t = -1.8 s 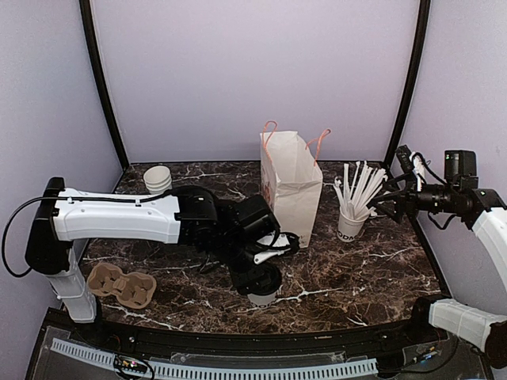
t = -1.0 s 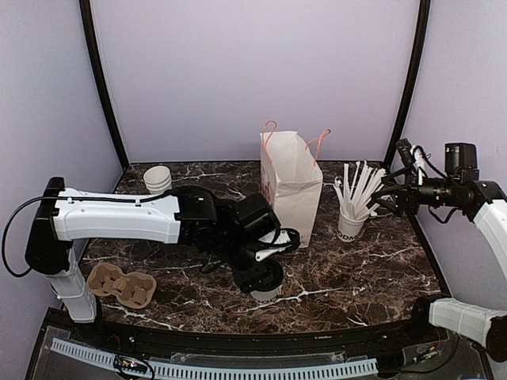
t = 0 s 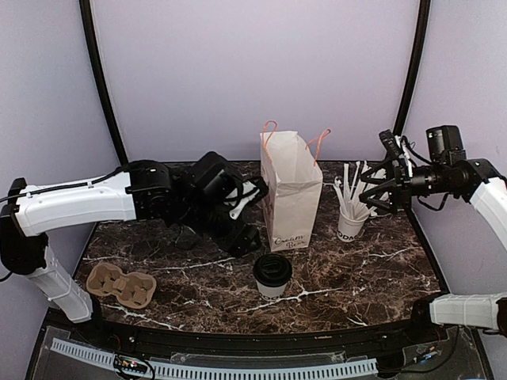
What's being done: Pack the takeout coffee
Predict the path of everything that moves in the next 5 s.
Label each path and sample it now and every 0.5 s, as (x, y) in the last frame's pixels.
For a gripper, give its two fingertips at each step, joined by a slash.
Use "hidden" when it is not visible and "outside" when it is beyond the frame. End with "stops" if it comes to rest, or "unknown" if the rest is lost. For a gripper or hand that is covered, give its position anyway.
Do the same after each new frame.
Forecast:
robot's left gripper: (239, 229)/(259, 247) (236, 264)/(254, 265) (249, 267)/(263, 265) (242, 271)/(254, 269) (246, 273)/(258, 271) (247, 273)/(257, 271) (250, 272)/(259, 270) (255, 277)/(259, 276) (256, 265)/(261, 265) (252, 256)/(261, 257) (249, 248)/(262, 250)
robot's right gripper: (360, 198)/(361, 179) (316, 243)/(316, 231) (296, 254)/(298, 244) (293, 259)/(297, 250) (294, 261)/(297, 253) (295, 263)/(299, 256) (295, 269)/(299, 261) (295, 271)/(299, 263) (294, 273)/(297, 266) (294, 281)/(295, 272) (297, 281)/(297, 273)

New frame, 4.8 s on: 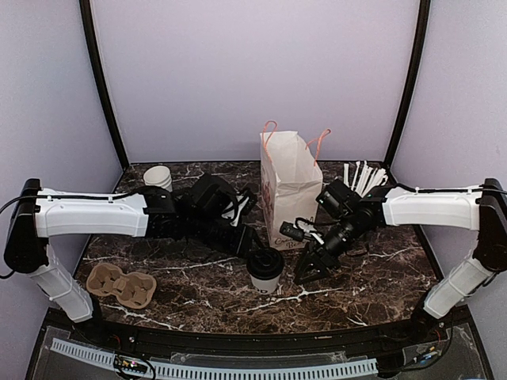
white coffee cup with black lid: (265, 272) (265, 271) (267, 270) (271, 271) (276, 272) stops
robot's left gripper: (251, 248)/(263, 250) (236, 264)/(254, 264) (247, 259)/(263, 258) (256, 259)/(268, 261) (261, 259)/(273, 265) (248, 236)/(264, 240) (238, 264)/(251, 258) (247, 270)/(257, 265) (253, 277)/(262, 272) (258, 278)/(264, 275) (250, 259)/(259, 258)
robot's right gripper: (296, 282)/(296, 273) (290, 266)/(292, 255) (283, 265)/(286, 254) (291, 276)/(293, 264) (298, 275)/(300, 265) (300, 262)/(303, 253) (295, 257)/(299, 250) (292, 256)/(296, 249) (291, 255)/(296, 249) (290, 251)/(294, 245) (297, 254)/(301, 247)

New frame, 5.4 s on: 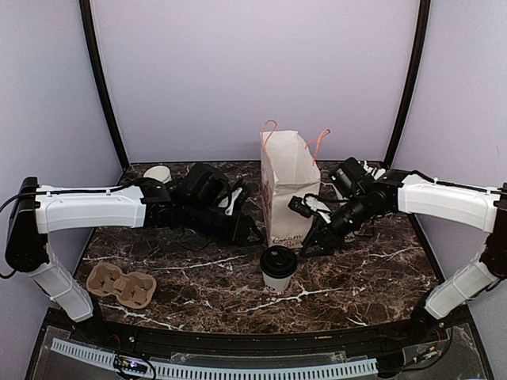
white coffee cup with black lid: (278, 270) (278, 270) (278, 270) (278, 270) (278, 270) (278, 270) (277, 270) (257, 271) (211, 253) (156, 223) (147, 222)
robot's left gripper: (249, 242)/(263, 242) (257, 232)/(279, 249) (262, 235)/(281, 261) (261, 241)/(280, 267) (274, 239)/(291, 265) (275, 248)/(291, 273) (275, 248)/(289, 271) (258, 251)/(272, 273) (205, 231)/(223, 246) (144, 206)/(165, 210) (134, 206)/(159, 207)
robot's right gripper: (301, 255)/(304, 246) (329, 239)/(329, 222) (376, 188)/(386, 174) (403, 156)/(421, 152) (403, 157)/(420, 155) (399, 160)/(415, 157) (398, 161)/(415, 158) (397, 161)/(414, 158) (397, 161)/(413, 159) (395, 164)/(411, 161) (394, 165)/(410, 163)

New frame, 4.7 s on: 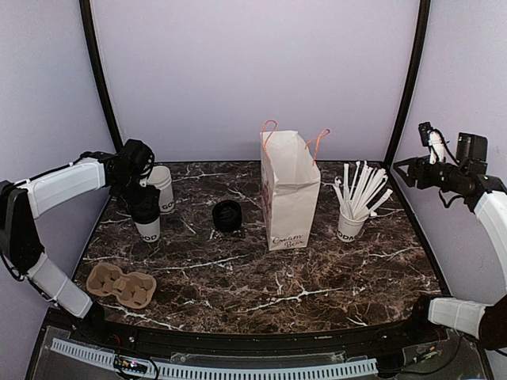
white paper bag with orange handles: (289, 191) (289, 191) (289, 191) (289, 191) (288, 191) (286, 191) (288, 196) (288, 207) (286, 210) stops
brown cardboard cup carrier: (121, 286) (121, 286) (121, 286) (121, 286) (121, 286) (121, 286) (121, 286) (121, 286) (154, 285) (180, 288) (189, 291)
robot's left gripper: (136, 206)/(157, 209) (134, 207)/(159, 208) (179, 162)/(202, 167) (192, 164)/(214, 165) (165, 179)/(189, 179) (150, 192)/(175, 194) (136, 234)/(158, 238) (142, 287)/(143, 287) (178, 273)/(178, 273) (203, 244)/(209, 246) (172, 259)/(191, 263)
robot's right gripper: (395, 165)/(411, 162) (394, 165)/(409, 162) (386, 171)/(396, 167) (337, 150)/(345, 140) (310, 160)/(320, 154) (308, 160)/(309, 160) (314, 162)/(315, 161) (314, 173)/(314, 173) (315, 180)/(315, 180) (316, 184)/(316, 184) (316, 184)/(316, 184)

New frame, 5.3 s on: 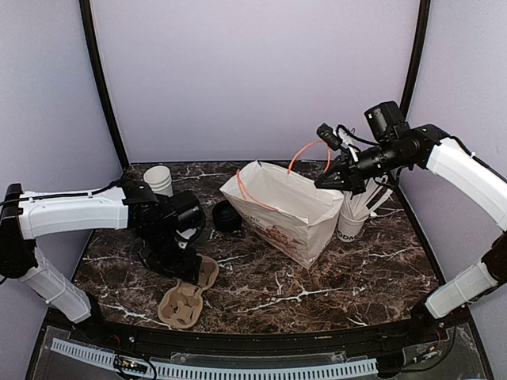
white paper bag with orange handles: (284, 211) (284, 209) (284, 209) (284, 209) (284, 210) (282, 214) (275, 231) (267, 252) (264, 253) stops
brown cardboard cup carrier: (189, 291) (188, 291) (188, 291) (189, 291) (187, 289) (188, 273) (177, 230) (170, 177) (199, 132) (249, 149) (287, 205)
robot's left gripper: (173, 277)/(197, 283) (178, 284)/(198, 290) (180, 288)/(196, 293) (185, 288)/(198, 292) (183, 288)/(194, 291) (183, 278)/(193, 281) (168, 228)/(179, 231) (161, 177)/(172, 180) (189, 121)/(198, 122) (259, 152)/(266, 158) (279, 201)/(284, 211)
robot's right gripper: (316, 185)/(316, 184) (315, 185)/(315, 185) (315, 185)/(315, 185) (315, 186)/(315, 185) (315, 186)/(315, 185) (316, 189)/(316, 189) (309, 199)/(309, 199) (291, 209)/(290, 207) (308, 177)/(303, 166) (343, 166)/(341, 156) (347, 175)/(346, 165)

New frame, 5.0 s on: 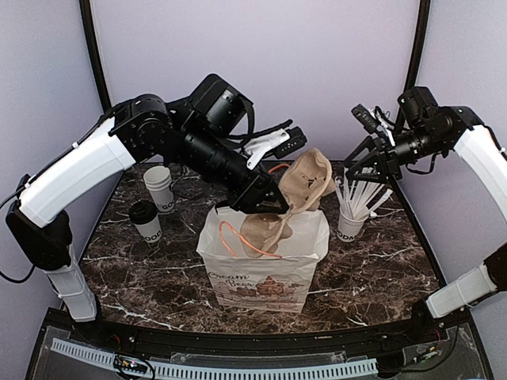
white paper bag with orange handles: (263, 255) (260, 255) (259, 254) (260, 256) (259, 259) (258, 259) (257, 253) (253, 250) (254, 253) (256, 259) (258, 259)
brown cardboard cup carrier: (288, 204) (268, 224) (264, 232) (266, 230) (265, 230) (261, 237) (258, 241) (253, 245) (252, 250) hidden hidden
robot's left gripper: (279, 202)/(284, 211) (263, 223)/(268, 233) (256, 237)/(260, 248) (261, 221)/(266, 233) (258, 227)/(263, 239) (257, 231)/(262, 243) (249, 245)/(254, 258) (247, 247)/(253, 259) (246, 260)/(251, 271) (245, 275)/(250, 286) (245, 285)/(250, 295)
robot's right gripper: (347, 175)/(346, 165) (347, 182)/(345, 171) (346, 184)/(344, 173) (336, 183)/(333, 171) (296, 182)/(290, 174) (280, 183)/(279, 183) (278, 173)/(278, 173) stops

